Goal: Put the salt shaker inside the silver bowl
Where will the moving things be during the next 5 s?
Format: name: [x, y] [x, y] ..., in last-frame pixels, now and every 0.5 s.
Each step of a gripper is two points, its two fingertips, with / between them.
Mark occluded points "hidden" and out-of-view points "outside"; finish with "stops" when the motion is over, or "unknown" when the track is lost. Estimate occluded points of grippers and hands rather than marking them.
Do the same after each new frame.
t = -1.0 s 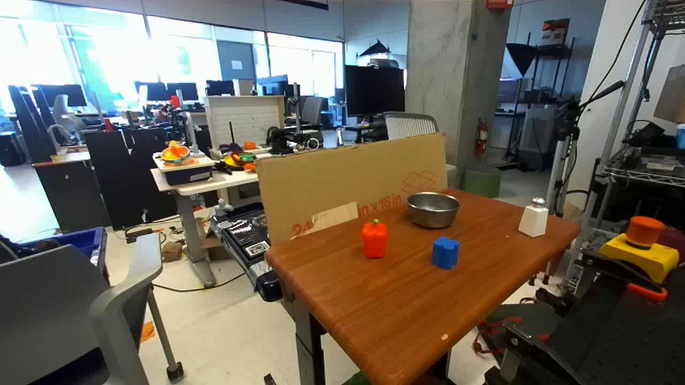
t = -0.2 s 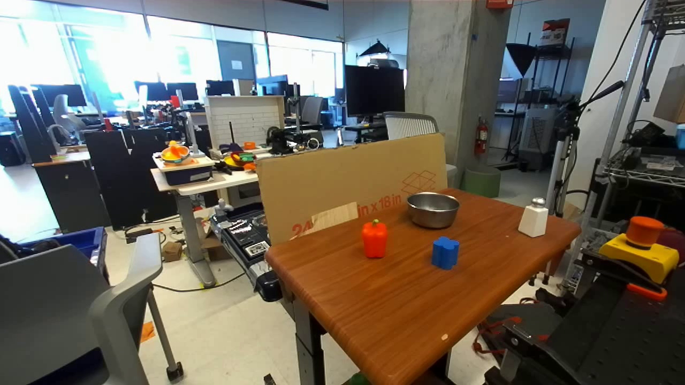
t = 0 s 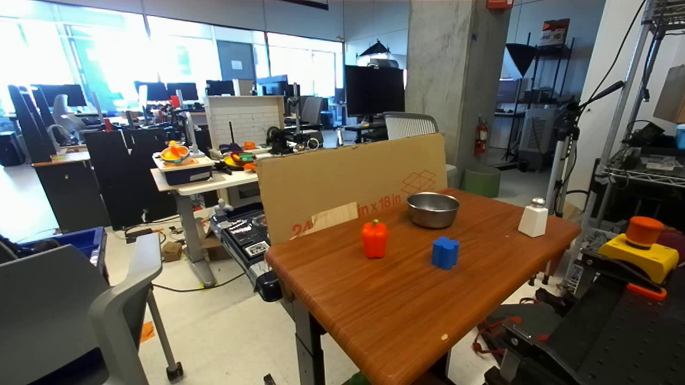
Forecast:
white salt shaker with silver cap: [534, 218] [534, 218] [534, 218] [534, 218] [534, 218] [534, 218] [534, 218] [533, 216] [505, 181] [457, 150] [440, 165]
gripper: outside [603, 33]/[570, 44] [567, 107]/[535, 118] [555, 148]/[523, 160] [565, 165]/[532, 178] [559, 185]/[527, 199] [549, 199]/[522, 211] [540, 207]/[528, 213] [512, 172]/[500, 175] [463, 140]/[451, 141] [446, 157]/[434, 159]

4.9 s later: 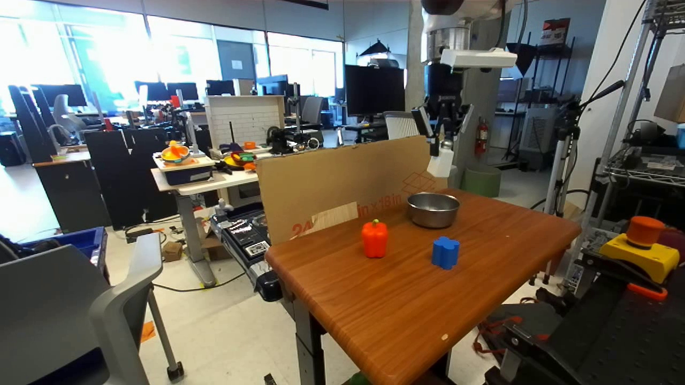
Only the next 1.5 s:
white salt shaker with silver cap: [441, 161] [434, 185] [430, 198] [426, 206]
gripper: [448, 153]/[436, 155] [439, 178]/[427, 180] [436, 191]/[424, 194] [432, 192]/[412, 197]

